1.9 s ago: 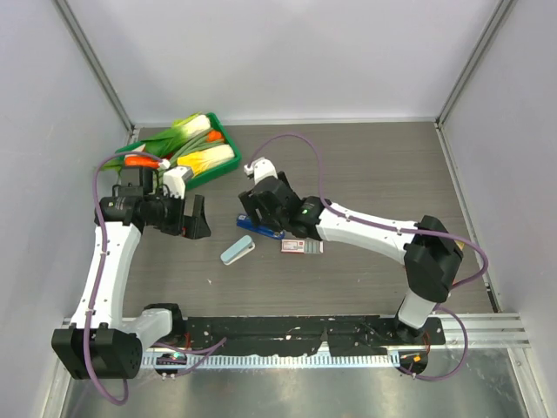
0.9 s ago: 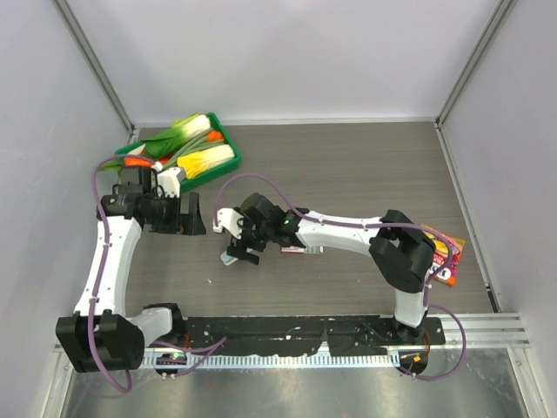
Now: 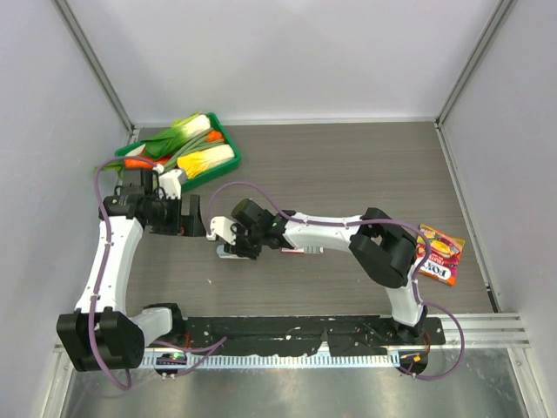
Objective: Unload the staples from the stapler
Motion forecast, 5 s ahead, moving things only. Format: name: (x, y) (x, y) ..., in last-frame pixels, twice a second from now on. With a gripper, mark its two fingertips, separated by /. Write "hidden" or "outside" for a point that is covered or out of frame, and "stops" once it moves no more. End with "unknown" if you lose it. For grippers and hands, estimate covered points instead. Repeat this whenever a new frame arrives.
light blue stapler: (235, 252) (234, 238) (231, 224) (229, 214) (228, 212) (226, 215) (226, 221) (234, 231) (243, 241) hidden (223, 230)
short staple piece: hidden hidden hidden hidden hidden hidden hidden hidden (231, 287) (236, 304) (237, 306)
robot's left gripper: (177, 230)/(205, 232) (178, 228)/(206, 230) (187, 231)/(209, 236) (198, 229)/(220, 239) (201, 224)/(220, 242) (206, 226)/(217, 238) (209, 237)/(211, 241) (204, 236)/(206, 240) (207, 233)/(208, 236) (205, 213)/(219, 236) (180, 200)/(210, 215)
robot's right gripper: (240, 256)/(241, 246) (240, 250)/(244, 240) (235, 229)/(243, 224) (231, 216)/(240, 212) (232, 222)/(239, 219) (228, 224)/(235, 220) (229, 231)/(235, 228) (240, 244)/(246, 241) (251, 253)/(256, 248) (237, 227)/(243, 222) (228, 234)/(235, 228)

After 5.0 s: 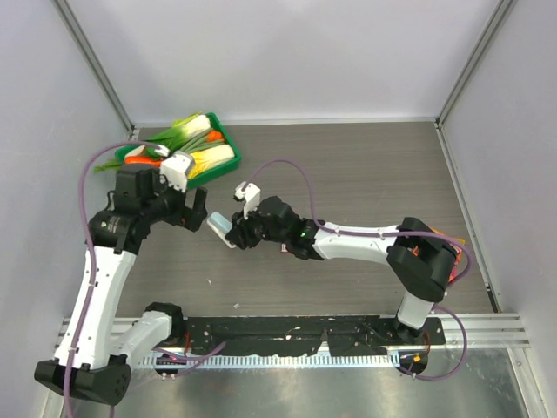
light blue stapler: (223, 230) (211, 236) stops
robot's left gripper: (176, 199)/(207, 212) (168, 198)/(199, 202) (170, 201)/(201, 203) (164, 197)/(194, 193) (165, 202)/(195, 197) stops
robot's right gripper: (227, 236)/(234, 229) (214, 242)/(220, 235) (210, 249)/(221, 233) (228, 251)/(234, 242) (239, 294)/(239, 294) (242, 317)/(242, 317) (232, 322)/(232, 321) (233, 322)/(233, 322) (233, 316)/(233, 316) (233, 305)/(233, 305) (238, 294)/(238, 293)

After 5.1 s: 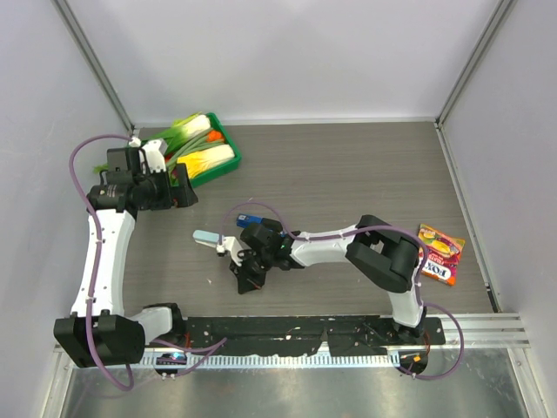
dark blue and black stapler: (260, 226) (260, 226) (260, 226) (260, 226) (260, 226) (258, 221) (250, 201) (262, 185) (263, 177) (262, 182) (259, 186)
robot's left gripper: (166, 201)/(196, 198) (166, 202)/(196, 199) (168, 202)/(198, 198) (171, 206)/(200, 203) (171, 206)/(200, 203) (186, 207)/(215, 209) (211, 199)/(237, 205) (231, 205)/(251, 217) (240, 204)/(257, 217) (246, 205)/(254, 212) (244, 212)/(245, 213)
robot's right gripper: (240, 292)/(240, 292) (241, 281)/(243, 275) (258, 221)/(274, 199) (261, 226)/(273, 203) (263, 233)/(269, 217) (261, 225)/(265, 217) (253, 205)/(261, 201) (262, 190)/(268, 190) (260, 183)/(265, 184) (259, 188)/(263, 189) (258, 195)/(262, 195)

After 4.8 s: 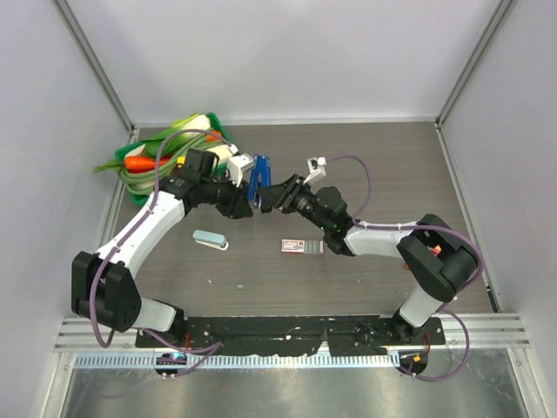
dark blue and black stapler: (260, 184) (257, 192) (263, 205) (269, 215) (273, 217) (275, 214) (278, 216) (272, 199) (263, 176) (258, 185) (256, 208)
silver staple strip: hidden hidden hidden hidden hidden hidden (245, 243) (243, 248) (240, 254) stops
silver staple strip: hidden hidden hidden hidden hidden hidden (258, 256) (258, 264) (258, 274) stops
robot's left gripper: (248, 209)/(252, 212) (234, 213)/(235, 215) (228, 211)/(229, 213) (229, 215)/(230, 217) (231, 213)/(232, 215) (232, 213)/(232, 216) (231, 211)/(231, 213) (224, 218)/(225, 220) (243, 202)/(252, 218) (202, 176)/(220, 188) (190, 190)/(209, 199)
robot's right gripper: (257, 191)/(262, 192) (256, 203)/(261, 203) (267, 219)/(272, 216) (276, 231)/(280, 229) (282, 234)/(286, 231) (287, 231)/(291, 229) (292, 229)/(296, 226) (292, 225)/(296, 222) (266, 180)/(271, 177) (260, 180)/(267, 177) (252, 206)/(258, 201)

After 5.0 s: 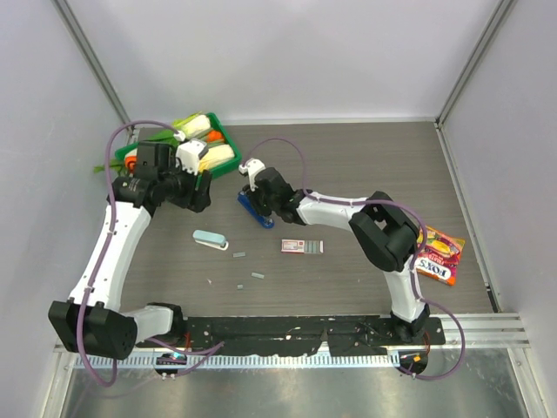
robot's left gripper: (190, 193)/(210, 201) (189, 201)/(212, 210) (184, 205)/(211, 216) (183, 213)/(211, 223) (180, 212)/(209, 220) (164, 213)/(193, 213) (164, 213)/(194, 213) (164, 212)/(193, 213) (162, 213)/(192, 215) (160, 216)/(190, 221) (161, 219)/(191, 224)
robot's right gripper: (252, 205)/(259, 200) (243, 205)/(260, 194) (251, 212)/(266, 197) (242, 257)/(244, 238) (243, 261)/(244, 244) (239, 263)/(240, 245) (236, 262)/(236, 246) (237, 258)/(237, 251) (241, 243)/(242, 240) (275, 221)/(277, 220) (300, 229)/(302, 229)

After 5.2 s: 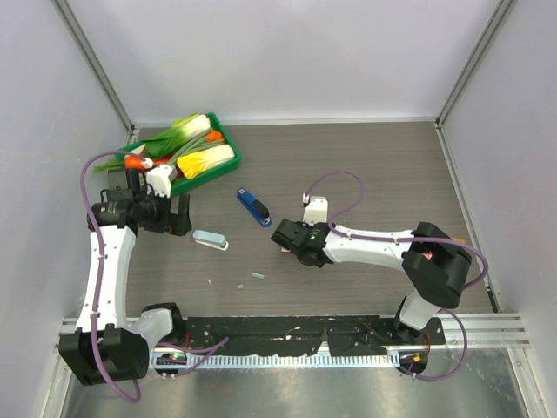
robot's right gripper: (311, 241)/(314, 242) (307, 241)/(310, 242) (307, 243)/(310, 243) (307, 244)/(310, 244) (309, 245)/(311, 245) (309, 244)/(311, 244) (308, 244)/(311, 244) (308, 245)/(310, 245) (305, 246)/(309, 246) (300, 246)/(307, 245) (303, 241)/(304, 241)

